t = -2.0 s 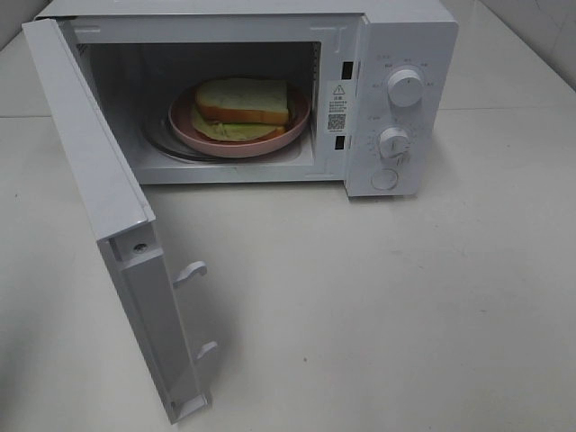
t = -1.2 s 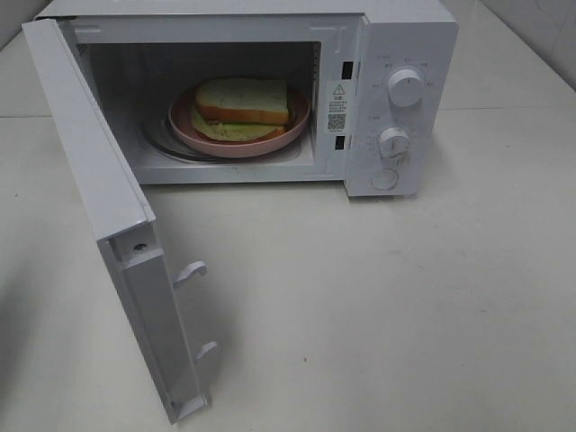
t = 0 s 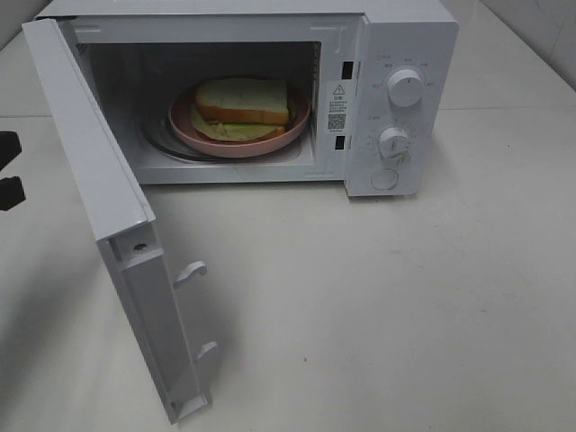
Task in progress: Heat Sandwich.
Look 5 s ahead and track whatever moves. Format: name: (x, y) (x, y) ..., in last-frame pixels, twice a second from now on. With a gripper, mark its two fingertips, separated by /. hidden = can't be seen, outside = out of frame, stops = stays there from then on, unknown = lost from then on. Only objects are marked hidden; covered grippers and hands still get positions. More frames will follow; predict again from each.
white microwave door: (115, 214) (163, 182) (195, 146) (207, 114) (207, 113) stops
left gripper: (23, 190)/(18, 142) (86, 184)/(82, 136) (155, 169)/(148, 125) (223, 149)/(211, 112) (298, 124)/(278, 92) (342, 129)/(320, 98) (360, 119)/(334, 93) (361, 121)/(335, 94) (355, 134)/(328, 108) (335, 158)/(317, 132) (279, 210)/(282, 171)

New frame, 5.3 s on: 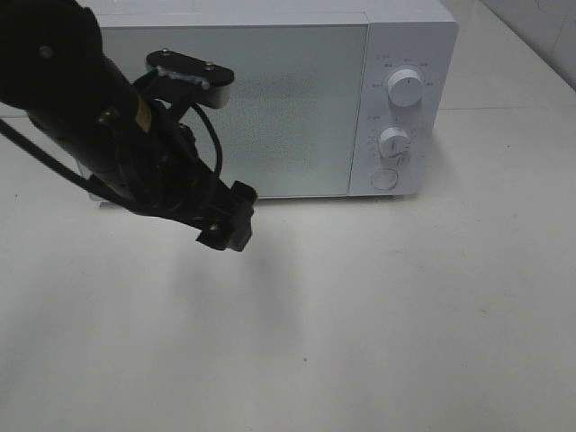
left gripper: (239, 245)/(252, 194) (85, 192)/(87, 131) (4, 175)/(7, 158) outside outside outside outside outside outside outside outside

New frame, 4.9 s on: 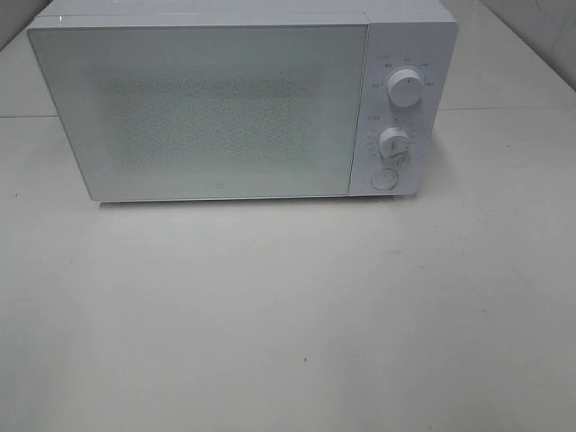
right gripper: outside outside outside outside outside outside (564, 112)/(569, 90) (538, 152)/(548, 118) (483, 168)/(518, 155) (434, 179)/(490, 183) (410, 172)/(466, 175)

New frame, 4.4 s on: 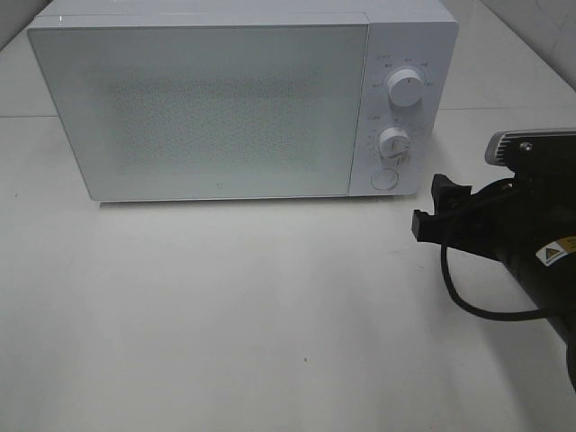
right gripper: (438, 181)/(495, 185) (414, 173)/(471, 176) (391, 165)/(447, 168) (370, 157)/(425, 159) (364, 147)/(420, 150) (360, 140)/(418, 143) (379, 141)/(409, 143) (379, 141)/(409, 143) (382, 134)/(407, 149) (390, 128)/(399, 156) (395, 127)/(392, 158)

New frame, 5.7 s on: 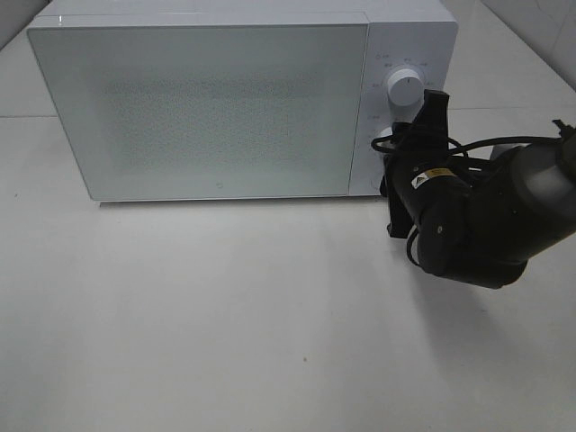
right gripper: (400, 127)/(389, 158) (395, 123)/(382, 173) (390, 118)/(376, 186) (386, 113)/(379, 198) (385, 132)/(389, 197) (384, 183)/(391, 175) (435, 245)/(459, 228) (517, 280)/(527, 255) outside outside outside

